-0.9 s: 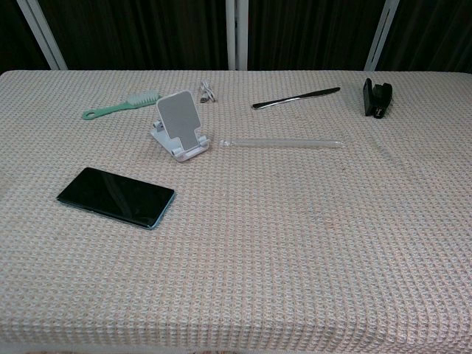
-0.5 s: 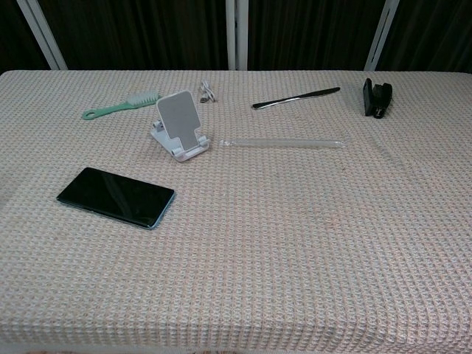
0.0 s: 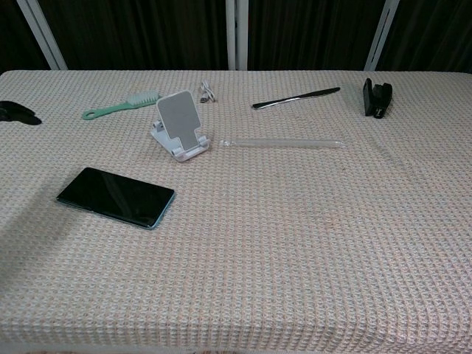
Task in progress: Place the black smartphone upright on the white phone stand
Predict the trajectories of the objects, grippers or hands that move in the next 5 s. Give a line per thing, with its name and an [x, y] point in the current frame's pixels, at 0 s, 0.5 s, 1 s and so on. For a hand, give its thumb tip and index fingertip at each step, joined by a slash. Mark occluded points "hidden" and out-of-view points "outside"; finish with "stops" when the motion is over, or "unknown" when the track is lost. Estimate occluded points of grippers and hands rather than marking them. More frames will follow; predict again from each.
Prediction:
black smartphone: [116, 197] [116, 197] [116, 197] [116, 196] [112, 195] [105, 181] [85, 118] [98, 72] [139, 69] [175, 77] [177, 91]
five-fingered robot hand: [0, 188]/[41, 122] [55, 205]/[100, 143] [92, 216]/[135, 162] [98, 215]/[132, 172] [94, 215]/[125, 175] [87, 201]/[119, 163] [61, 138]/[101, 99] [65, 80]/[118, 52] [106, 70]/[162, 51] [141, 75]/[195, 59] [142, 91]/[195, 72]

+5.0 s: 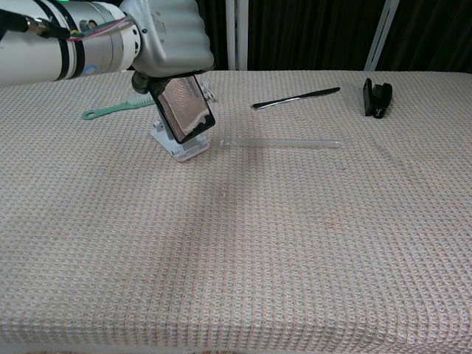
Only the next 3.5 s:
black smartphone: [177, 91] [174, 98] [174, 101] stops
five-fingered robot hand: [142, 91]/[195, 72] [142, 98]/[195, 82] [143, 101]/[198, 88] [145, 103]/[212, 93] [144, 108]/[231, 99] [143, 110]/[228, 91] [113, 113]/[207, 75] outside

